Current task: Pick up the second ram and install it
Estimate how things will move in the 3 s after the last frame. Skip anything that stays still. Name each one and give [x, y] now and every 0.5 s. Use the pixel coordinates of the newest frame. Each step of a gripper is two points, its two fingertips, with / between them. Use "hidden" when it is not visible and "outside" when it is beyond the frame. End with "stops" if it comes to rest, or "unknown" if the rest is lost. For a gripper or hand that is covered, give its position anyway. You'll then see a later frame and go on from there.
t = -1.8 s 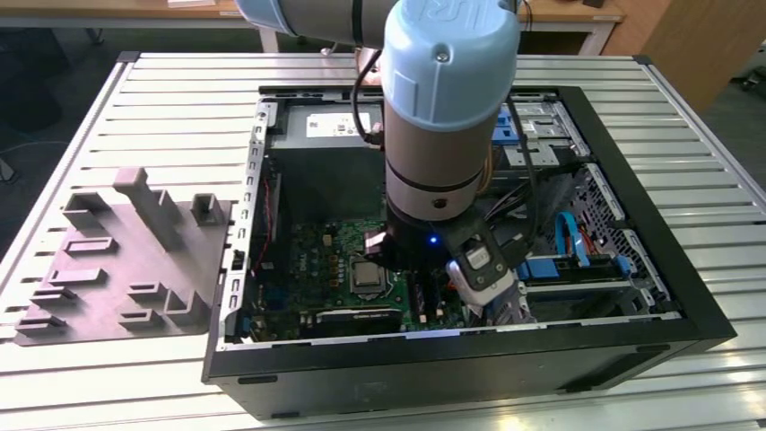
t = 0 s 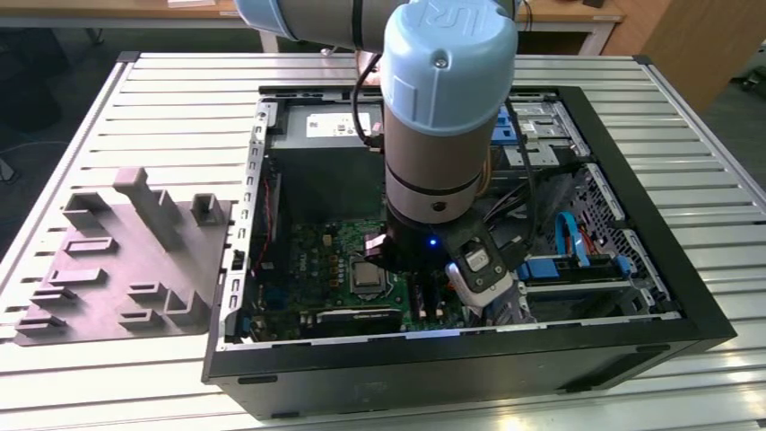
gripper: [425, 285]/[425, 285] [425, 285]/[425, 285] [425, 285]/[425, 285] [426, 280]/[426, 280] [428, 273]/[428, 273] stops

